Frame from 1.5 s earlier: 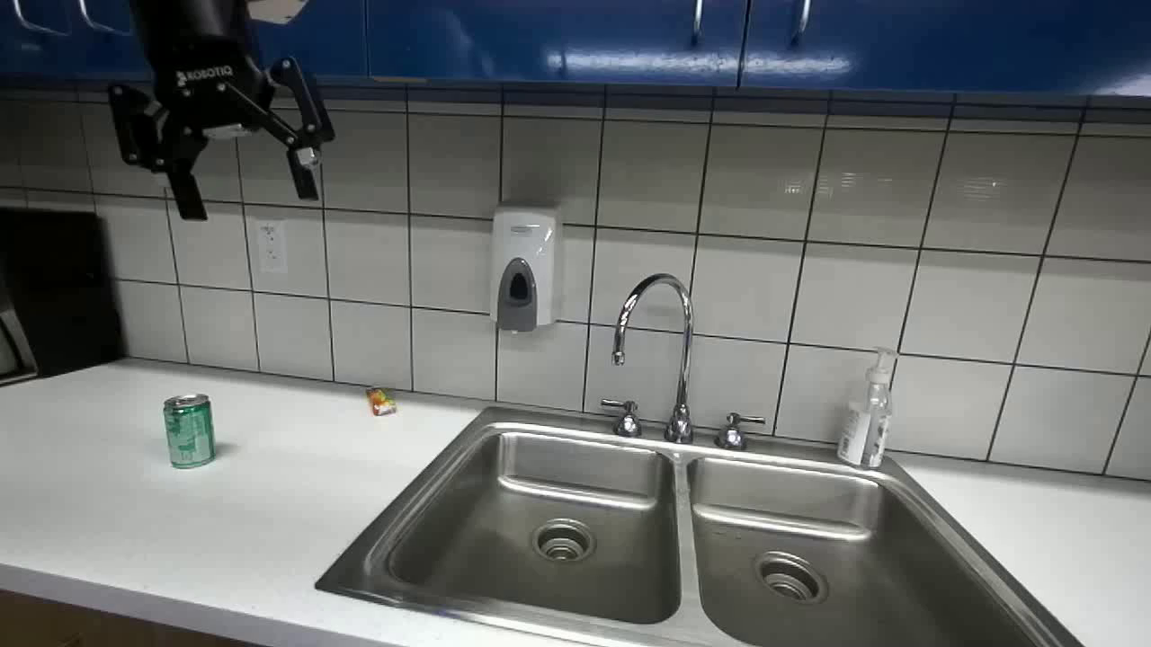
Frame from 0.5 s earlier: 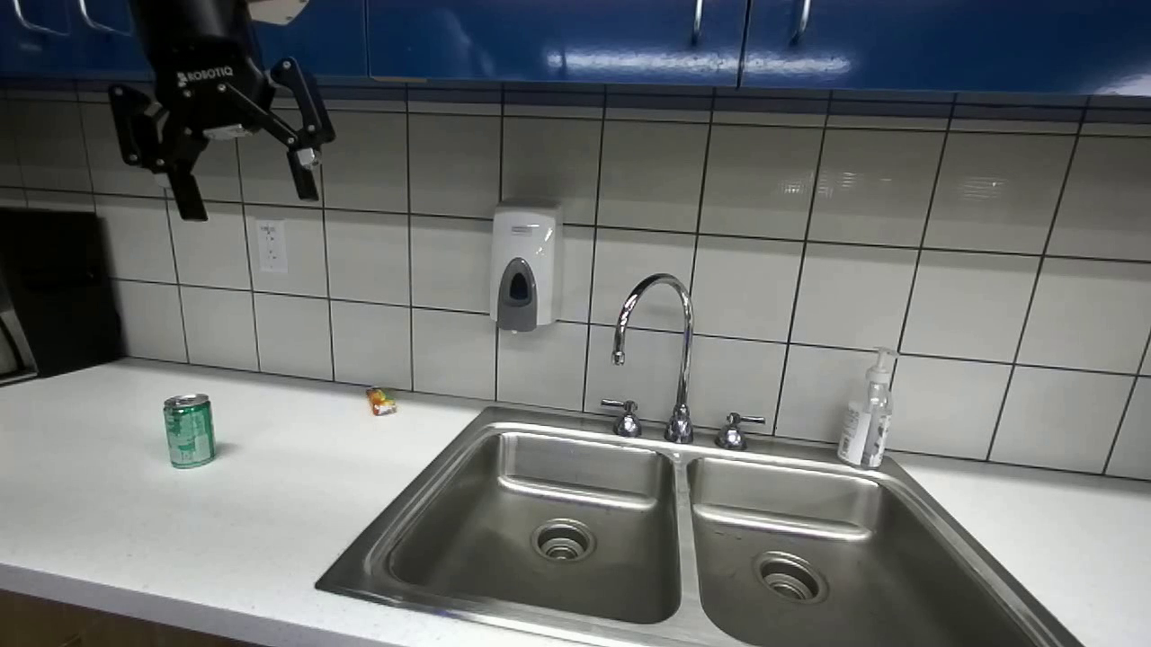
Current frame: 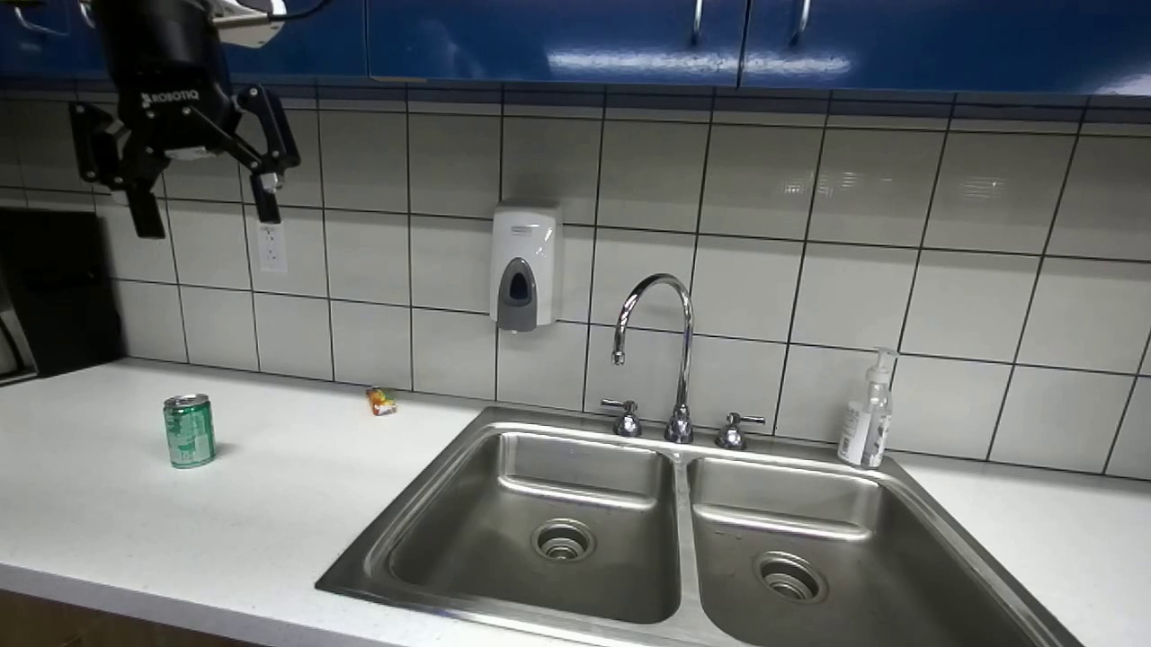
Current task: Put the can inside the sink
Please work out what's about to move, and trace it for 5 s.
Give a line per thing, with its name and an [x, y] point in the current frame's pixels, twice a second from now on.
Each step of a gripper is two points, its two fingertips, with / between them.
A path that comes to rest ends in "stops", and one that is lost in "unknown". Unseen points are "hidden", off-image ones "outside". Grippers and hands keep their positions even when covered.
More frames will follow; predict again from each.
gripper: [272, 222]/[161, 236] [174, 251]/[58, 261] [118, 290]/[13, 304] [124, 336]/[28, 350] [144, 378]/[54, 390] [159, 402]/[71, 413] [163, 416]/[77, 427] [177, 415]/[98, 426] [188, 417]/[113, 428] [204, 421]/[135, 431] [216, 421]/[151, 431]

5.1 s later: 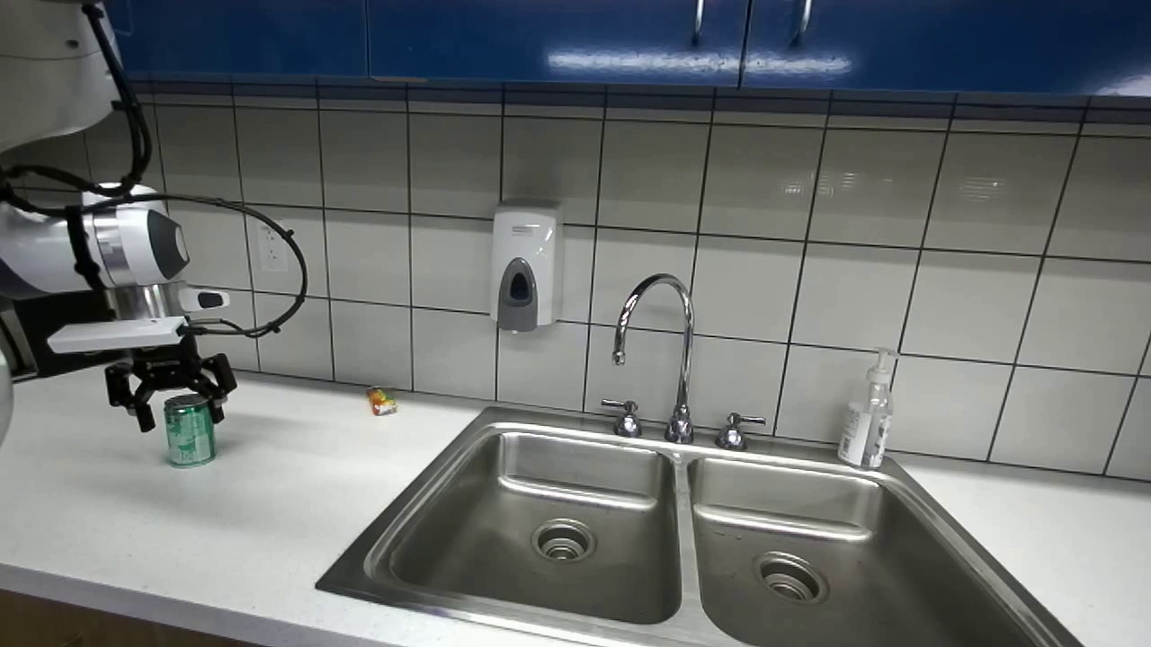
green soda can: [189, 431] [191, 429] [194, 427] [207, 407] [238, 389] [288, 384] [362, 380] [426, 385] [464, 398] [481, 433] [497, 468]
gripper: [217, 421]/[151, 430] [216, 426]/[164, 433] [213, 426]/[171, 432] [221, 403]/[180, 408] [253, 388]/[213, 393] [302, 383]/[265, 388] [377, 378]/[341, 383] [443, 383]/[407, 388] [483, 395]/[446, 400] [509, 427]/[472, 430] [519, 466]/[482, 464]

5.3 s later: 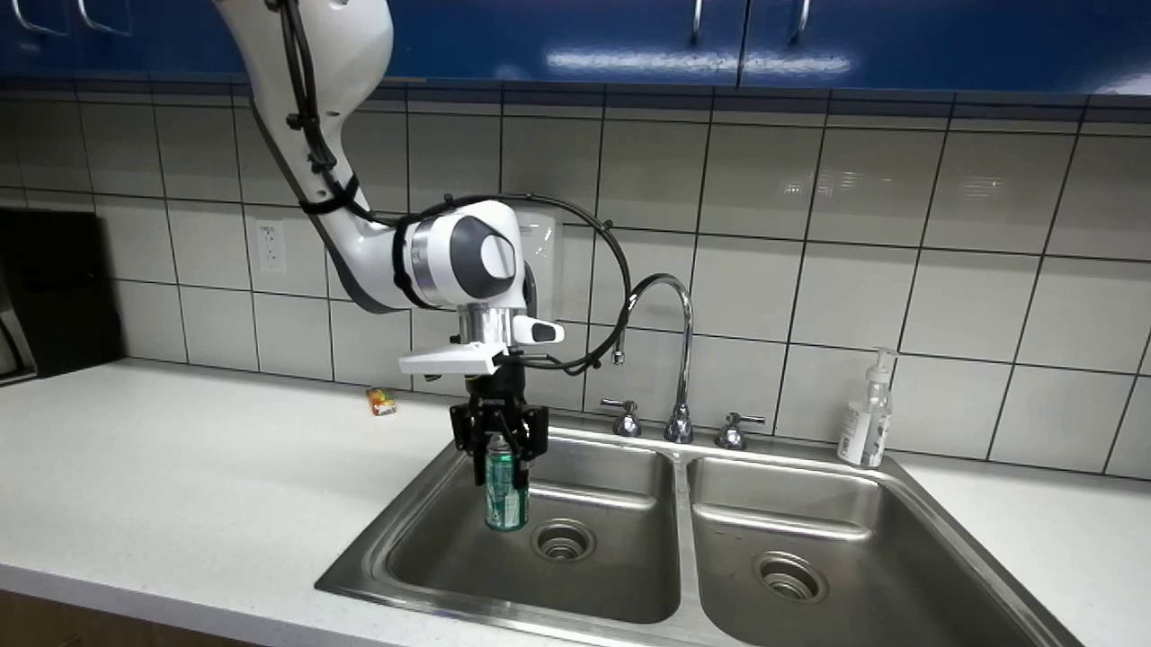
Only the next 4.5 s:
green soda can: [505, 487] [508, 530] [510, 568] [514, 590] [517, 593] stops
gripper: [521, 489]/[484, 486] [521, 535]/[485, 528] [528, 572]/[490, 564] [532, 610]/[493, 601] [537, 611]/[499, 602] [548, 606]/[491, 593] [555, 579]/[499, 569] [551, 518]/[496, 512] [526, 460]/[472, 459] [478, 427]/[420, 429]

